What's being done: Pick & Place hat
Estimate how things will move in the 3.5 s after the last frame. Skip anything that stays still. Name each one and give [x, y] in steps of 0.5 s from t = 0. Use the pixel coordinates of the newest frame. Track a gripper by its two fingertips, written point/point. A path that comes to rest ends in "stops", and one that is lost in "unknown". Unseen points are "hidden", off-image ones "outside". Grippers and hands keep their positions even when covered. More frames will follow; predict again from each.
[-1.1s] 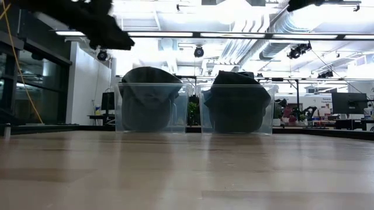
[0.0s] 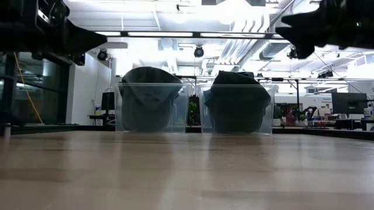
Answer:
robot's left gripper: [105, 39]/[105, 39] [104, 34]/[104, 34] [98, 26]/[98, 26] [94, 34]/[94, 34] [92, 55]/[92, 55] stops
robot's right gripper: [281, 17]/[275, 27] [285, 22]/[280, 30] [290, 26]/[287, 31] [293, 24]/[293, 25] [291, 30]/[291, 31] stops

